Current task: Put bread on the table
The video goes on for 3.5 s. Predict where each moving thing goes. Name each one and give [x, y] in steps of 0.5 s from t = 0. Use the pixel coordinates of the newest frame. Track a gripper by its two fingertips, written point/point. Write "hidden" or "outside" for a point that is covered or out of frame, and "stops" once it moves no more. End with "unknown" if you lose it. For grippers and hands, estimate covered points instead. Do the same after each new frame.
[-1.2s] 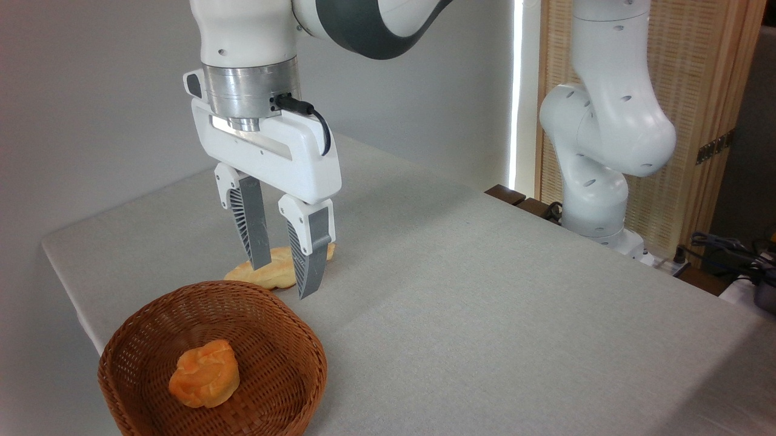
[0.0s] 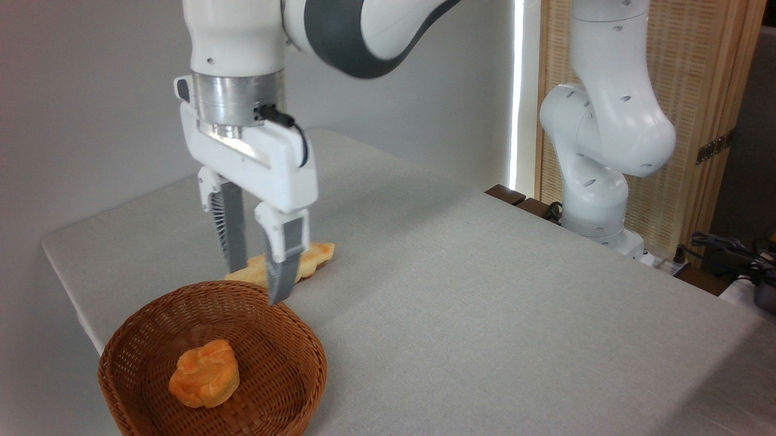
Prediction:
round orange bread roll: [205, 373] [205, 373] [205, 370] [205, 368] [204, 374] [252, 326] [313, 265] [336, 279]
robot gripper: [236, 270]/[275, 303] [205, 315]/[238, 351] [195, 346]/[225, 384] [194, 354]/[223, 393] [199, 361]/[217, 386] [247, 314]/[264, 333] [306, 254]/[324, 270] [329, 271]/[347, 286]

